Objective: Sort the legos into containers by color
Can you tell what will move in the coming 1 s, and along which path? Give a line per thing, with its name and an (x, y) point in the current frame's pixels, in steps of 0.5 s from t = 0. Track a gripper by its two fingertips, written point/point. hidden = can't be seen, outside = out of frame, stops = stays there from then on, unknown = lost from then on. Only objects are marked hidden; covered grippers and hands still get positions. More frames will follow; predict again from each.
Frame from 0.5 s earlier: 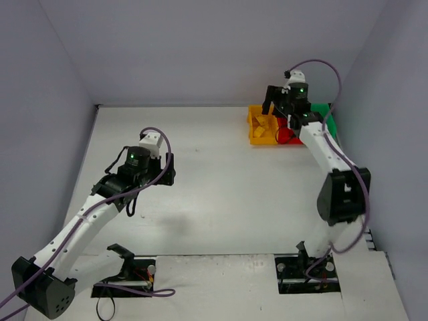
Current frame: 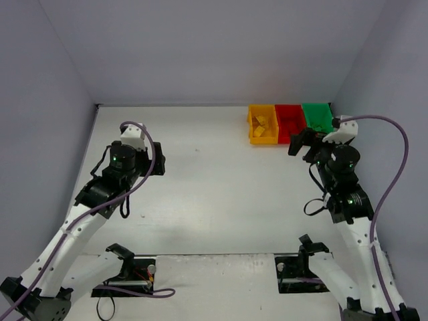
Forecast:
robot's left gripper: (141, 157)/(163, 158) (132, 164)/(155, 162) (135, 164)/(158, 162)
robot's right gripper: (291, 136)/(317, 139) (291, 152)/(316, 157) (292, 152)/(317, 157)

